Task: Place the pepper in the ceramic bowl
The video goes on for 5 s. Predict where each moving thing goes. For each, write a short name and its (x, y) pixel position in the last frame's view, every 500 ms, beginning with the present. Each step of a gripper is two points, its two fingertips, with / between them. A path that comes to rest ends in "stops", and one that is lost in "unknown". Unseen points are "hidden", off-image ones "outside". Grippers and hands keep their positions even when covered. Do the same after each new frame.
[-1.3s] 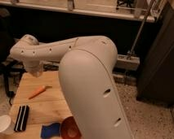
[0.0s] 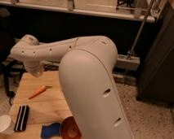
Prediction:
robot's right gripper: (37, 75)/(39, 74) (37, 75)/(39, 74) (37, 75)/(39, 74) (37, 75)/(39, 74) (40, 76)/(41, 76) (34, 82)/(43, 80) (30, 84)/(49, 80) (33, 86)/(51, 84) (34, 87)/(52, 87) (33, 88)/(50, 88) (32, 89)/(46, 89)

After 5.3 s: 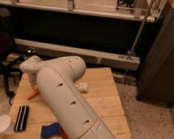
orange pepper: (37, 92) (36, 92) (35, 93) (34, 93) (34, 94) (34, 95) (32, 91) (31, 87) (40, 94) (53, 106) (66, 119)
robot's right gripper: (32, 89)/(45, 89) (32, 88)/(45, 88) (34, 88)/(42, 88) (34, 90)/(42, 89) (33, 90)/(41, 89) (31, 90)/(40, 89) (32, 85)/(33, 85) (31, 82)/(32, 81) (39, 87)/(40, 87) (48, 98)/(49, 97) (61, 108)/(62, 107)

